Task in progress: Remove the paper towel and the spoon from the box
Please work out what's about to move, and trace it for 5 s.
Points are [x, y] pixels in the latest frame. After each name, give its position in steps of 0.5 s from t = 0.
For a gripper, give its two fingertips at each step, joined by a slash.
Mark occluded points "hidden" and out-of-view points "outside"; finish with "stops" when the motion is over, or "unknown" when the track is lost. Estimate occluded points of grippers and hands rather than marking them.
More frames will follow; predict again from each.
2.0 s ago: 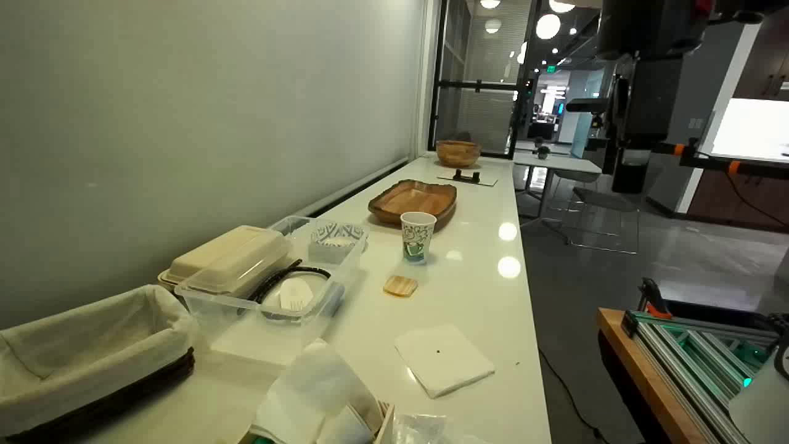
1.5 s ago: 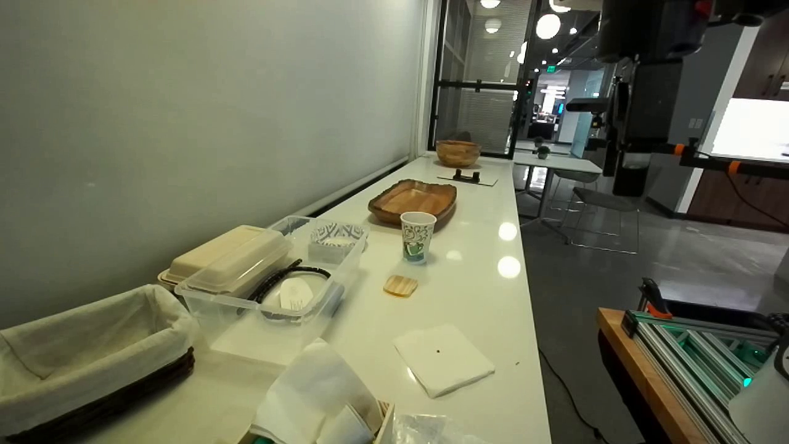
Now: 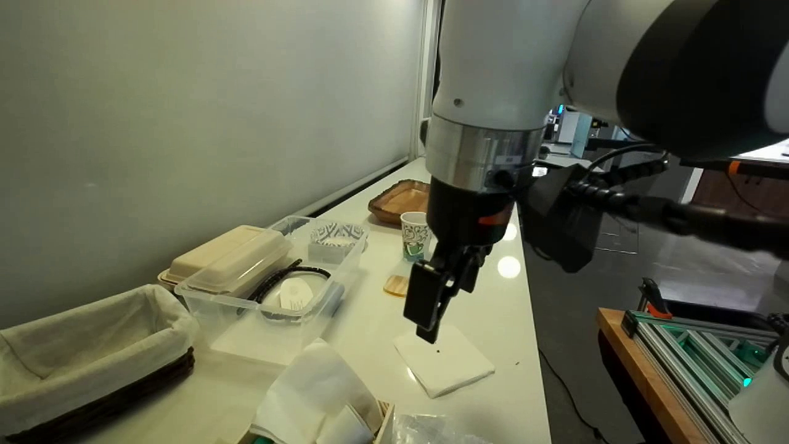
gripper: [462, 288]/[429, 334] [441, 296]/[404, 342] [427, 299]/[385, 345] [410, 336]/[359, 385] [386, 365]/[354, 394] [352, 390]/[341, 400] [346, 406]/[332, 419] [346, 403]/[332, 415] [358, 403]/[347, 415] [359, 399]/[348, 410] [360, 393]/[338, 417]

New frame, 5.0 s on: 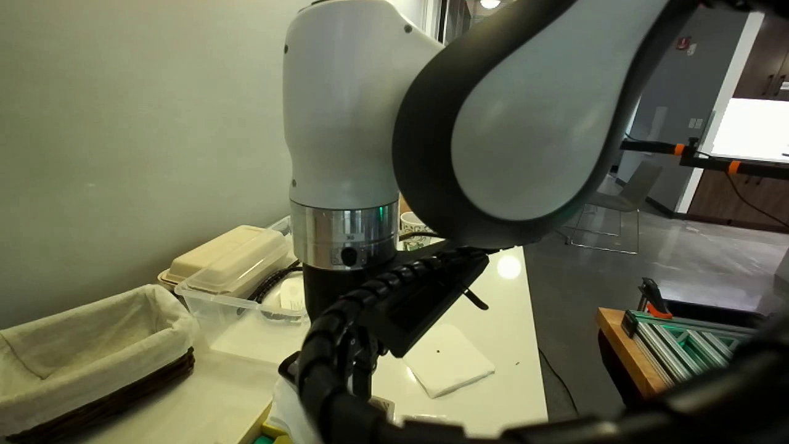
crumpled white paper towel: [316, 406] [319, 412] [328, 413] [320, 405] [319, 405] [319, 406] [331, 420] [332, 429] [331, 432] [328, 429] [320, 417]
gripper: [360, 393]/[338, 417] [360, 405]/[345, 422] [347, 413]/[343, 417] [349, 384]/[345, 387] [349, 351]/[346, 355] [346, 370]/[320, 401] [346, 384]/outside [343, 409]/outside [343, 418]/outside [328, 436]/outside [310, 422]/[309, 423]

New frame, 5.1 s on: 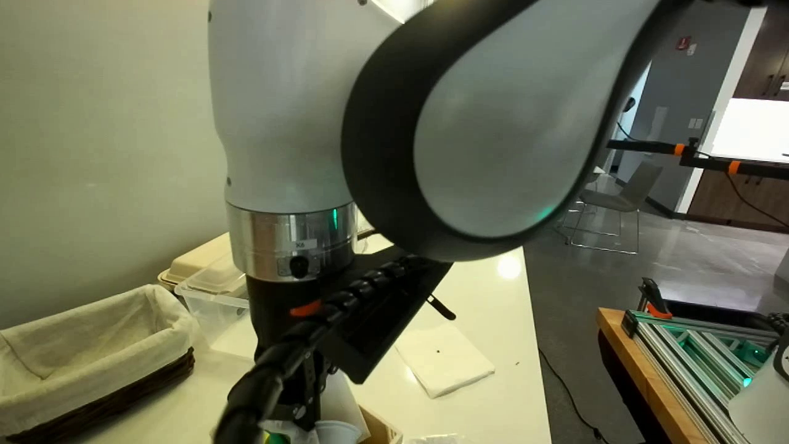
crumpled white paper towel: [319, 416] [328, 344] [337, 273] [315, 241] [296, 247] [286, 287] [291, 294] hidden hidden [291, 294] hidden
gripper: [309, 418]/[307, 419] [311, 370]/[310, 371] [331, 273]/[330, 274] [304, 213]/[303, 214] [297, 241]/[297, 242] [311, 254]/[292, 275] [302, 282]/[247, 330] [310, 315]/[251, 366] [302, 312]/[242, 362] [257, 353]/[176, 401] [264, 373]/[183, 421]

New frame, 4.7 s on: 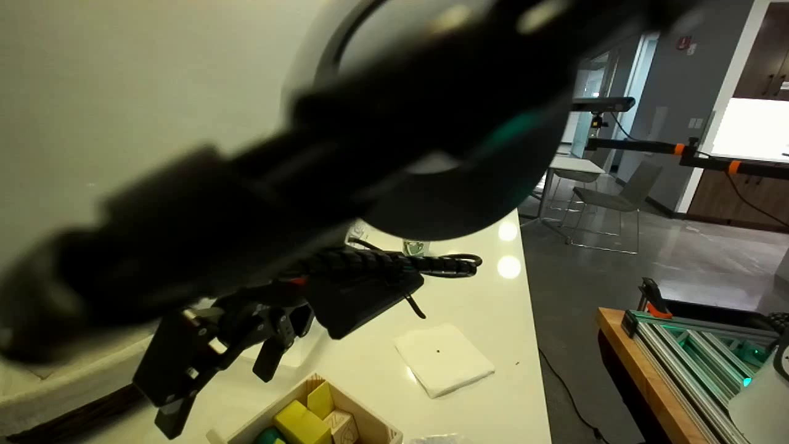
cream plastic spoon: [218, 439] [218, 439] [218, 439] [218, 439] [218, 439] [218, 439] hidden hidden [232, 430] [315, 397] [372, 314]
gripper: [259, 375]/[175, 426] [263, 373]/[182, 421] [260, 372]/[187, 418] [249, 388]/[200, 418] [248, 407]/[209, 432] [233, 422]/[204, 443] outside outside [191, 396]/[188, 398] [255, 325]/[252, 326] [345, 241]/[343, 240]

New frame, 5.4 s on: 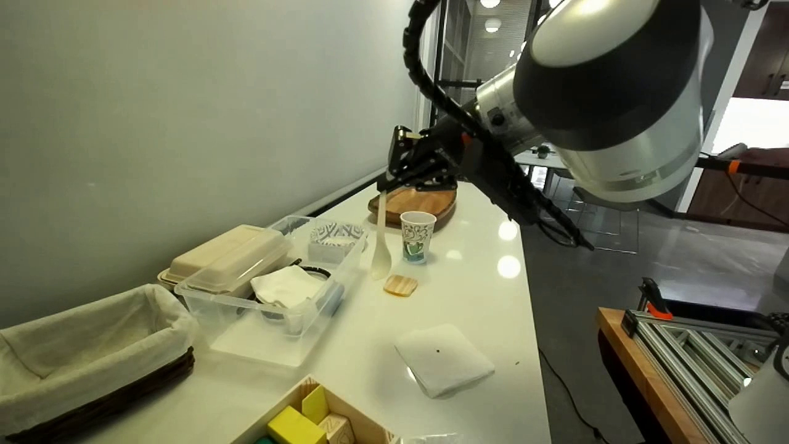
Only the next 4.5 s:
cream plastic spoon: [381, 243] [381, 269] [381, 296] [384, 321] [428, 319] [454, 321] [453, 314] [450, 308] [439, 338] [433, 351]
gripper: [381, 190]/[379, 189] [393, 195]/[392, 194] [382, 203]/[380, 202] [364, 263]/[362, 262] [402, 275]/[400, 274] [430, 279]/[428, 278] [444, 271]/[443, 271] [434, 263]/[432, 263] [423, 292]/[421, 291] [430, 289]/[412, 279]

